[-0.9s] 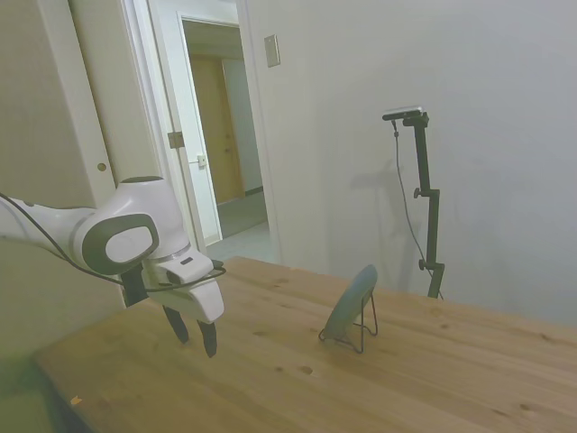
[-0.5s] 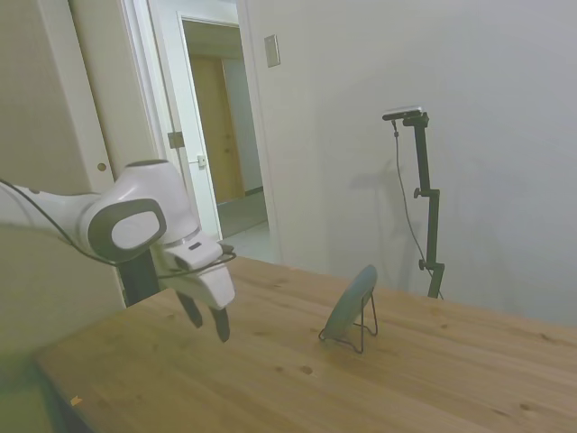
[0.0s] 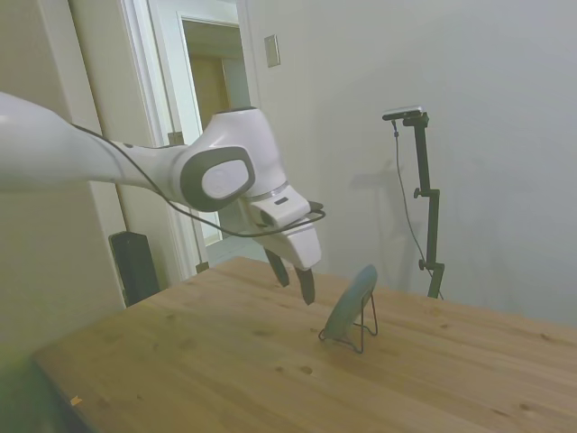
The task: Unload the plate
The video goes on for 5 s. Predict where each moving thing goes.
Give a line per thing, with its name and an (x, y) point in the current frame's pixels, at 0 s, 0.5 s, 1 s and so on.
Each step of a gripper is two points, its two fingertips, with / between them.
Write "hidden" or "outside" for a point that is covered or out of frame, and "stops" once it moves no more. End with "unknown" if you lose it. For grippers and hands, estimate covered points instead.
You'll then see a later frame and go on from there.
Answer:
teal plate: (351, 303) (351, 303) (351, 303) (351, 303) (351, 303) (351, 303) (351, 303) (348, 300) (325, 271) (303, 243) (246, 290)
black wire plate stand: (354, 326) (354, 326) (354, 326) (354, 326) (354, 326) (354, 326) (354, 326) (352, 323) (347, 322) (342, 320) (342, 320)
gripper: (314, 299)/(291, 283) (338, 282)/(315, 267) (370, 287)/(346, 272) (366, 284)/(342, 277) (364, 284)/(340, 281) (366, 284)/(341, 282) (361, 284)/(348, 283) (357, 283)/(354, 283) (355, 277)/(355, 277) (322, 233)/(322, 233) (263, 272)/(263, 272)

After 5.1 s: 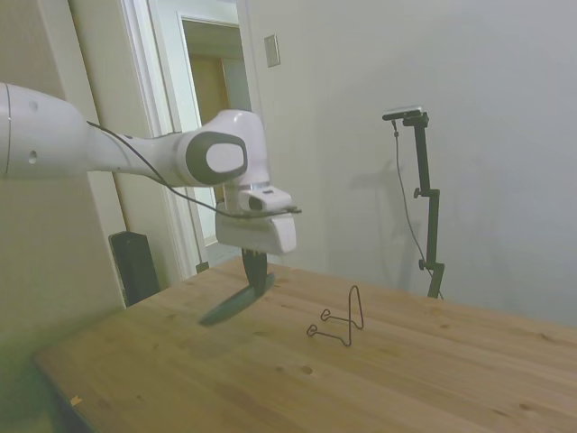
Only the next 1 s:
teal plate: (237, 301) (247, 352) (245, 359)
gripper: (260, 290)/(260, 290) (275, 353)/(275, 353) (277, 370)/(277, 370)

